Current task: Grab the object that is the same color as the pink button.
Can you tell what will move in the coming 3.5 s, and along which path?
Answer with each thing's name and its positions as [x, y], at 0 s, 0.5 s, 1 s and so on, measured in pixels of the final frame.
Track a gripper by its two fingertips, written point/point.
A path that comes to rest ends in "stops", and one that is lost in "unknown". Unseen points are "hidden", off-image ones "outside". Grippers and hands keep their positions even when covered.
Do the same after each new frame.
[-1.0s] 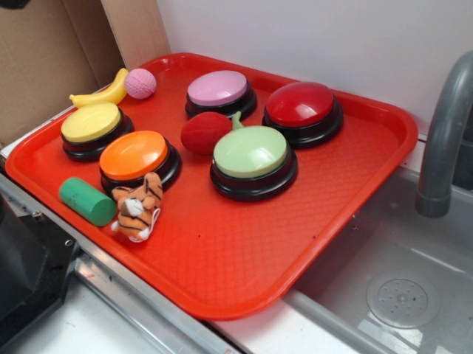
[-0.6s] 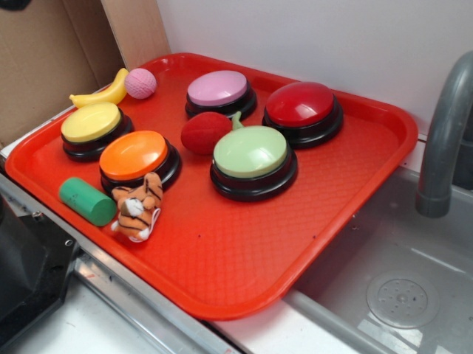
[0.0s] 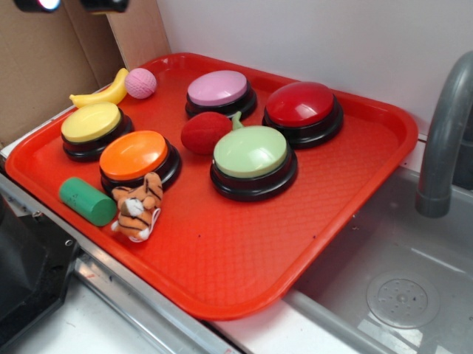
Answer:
pink textured ball: [140, 83] [140, 83] [140, 83] [140, 83] [139, 83] [139, 81] [149, 77] [164, 53]
yellow toy banana: [106, 94] [106, 94] [106, 94] [106, 94] [105, 89] [107, 85] [120, 88] [125, 88]
robot's right gripper: [60, 13]/[114, 10] [123, 25]/[180, 16] [135, 62]/[182, 46] [131, 94]/[173, 79] [128, 97]/[166, 82] [127, 92]/[153, 80] [139, 84]/[166, 77] [158, 51]/[185, 46]

